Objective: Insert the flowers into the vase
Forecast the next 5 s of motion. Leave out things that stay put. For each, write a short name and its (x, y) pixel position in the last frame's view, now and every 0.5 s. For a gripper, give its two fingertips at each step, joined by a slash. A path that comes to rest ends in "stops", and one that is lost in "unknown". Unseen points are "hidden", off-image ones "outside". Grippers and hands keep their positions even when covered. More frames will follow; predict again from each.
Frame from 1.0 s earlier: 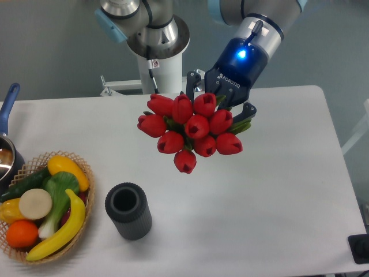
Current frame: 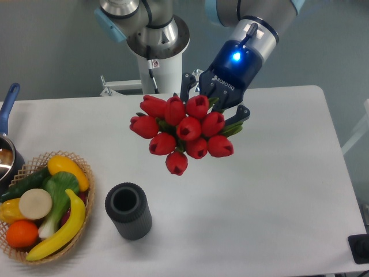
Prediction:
red tulip bouquet: (184, 132) (151, 144) (120, 144) (110, 136) (111, 129) (107, 138) (108, 150) (112, 158) (118, 167) (123, 175) (127, 180)
gripper: (195, 145)/(180, 135) (170, 161)/(157, 151) (131, 180)/(121, 166) (120, 167)/(112, 153) (115, 162)/(108, 149) (107, 172)/(101, 158) (111, 180)/(105, 167) (113, 184)/(106, 171) (119, 191)/(112, 178) (124, 197)/(117, 184) (128, 202)/(122, 190)

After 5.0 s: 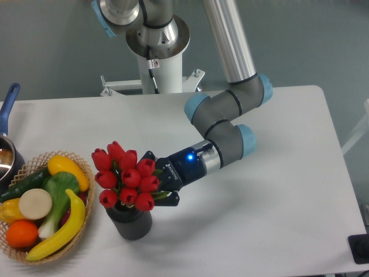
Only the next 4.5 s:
red tulip bouquet: (127, 180) (127, 182) (124, 184) (128, 183) (133, 181) (129, 186) (110, 192) (108, 196) stops
gripper: (128, 202)/(122, 190) (128, 202)/(121, 190) (127, 204)/(120, 191) (128, 206)/(119, 190) (130, 208)/(119, 188) (132, 211)/(119, 186) (137, 212)/(119, 179) (152, 210)/(132, 180) (181, 190)/(157, 165) (245, 135)/(213, 124)

